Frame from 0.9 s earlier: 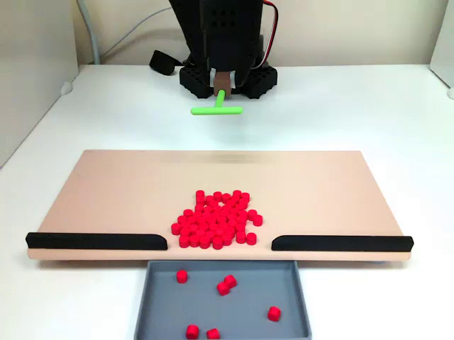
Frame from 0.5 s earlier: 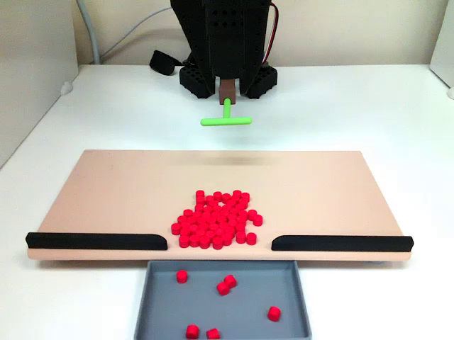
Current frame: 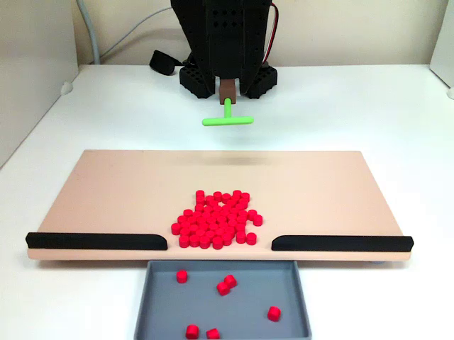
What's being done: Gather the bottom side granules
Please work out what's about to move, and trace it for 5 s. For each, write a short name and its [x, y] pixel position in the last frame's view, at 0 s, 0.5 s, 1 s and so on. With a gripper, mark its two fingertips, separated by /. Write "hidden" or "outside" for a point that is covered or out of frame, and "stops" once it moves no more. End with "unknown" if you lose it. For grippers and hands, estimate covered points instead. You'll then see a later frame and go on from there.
green T-shaped pusher with brown handle: [228, 105] [220, 99] [221, 109] [221, 134] [226, 159] [226, 167] [224, 172] [223, 176] [222, 180] [221, 184] [221, 187]
red granule: [230, 281] [230, 281] [230, 281] [230, 281] [230, 281] [230, 281] [230, 281] [230, 281] [230, 281] [232, 278] [243, 275]
black robot gripper: [217, 92]/[238, 92] [210, 89]/[231, 89] [211, 96]/[231, 96] [211, 119]/[231, 120] [218, 142]/[237, 142] [217, 152]/[237, 152] [215, 156]/[235, 157] [214, 161]/[234, 162] [213, 166]/[233, 166] [212, 169]/[233, 170] [211, 172]/[232, 172]

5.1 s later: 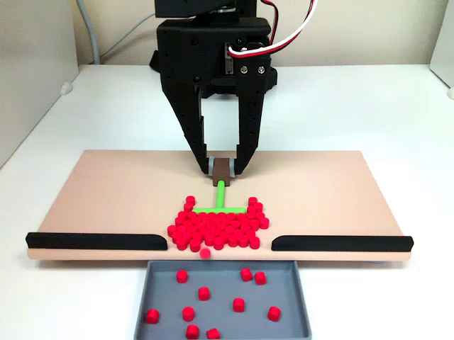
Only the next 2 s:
green T-shaped pusher with brown handle: [221, 188] [218, 171] [223, 145] [227, 120] [231, 99]
black robot gripper: [211, 172]/[232, 173] [211, 153]/[233, 155] [213, 130]/[235, 131] [216, 106]/[238, 107] [219, 88]/[240, 88]

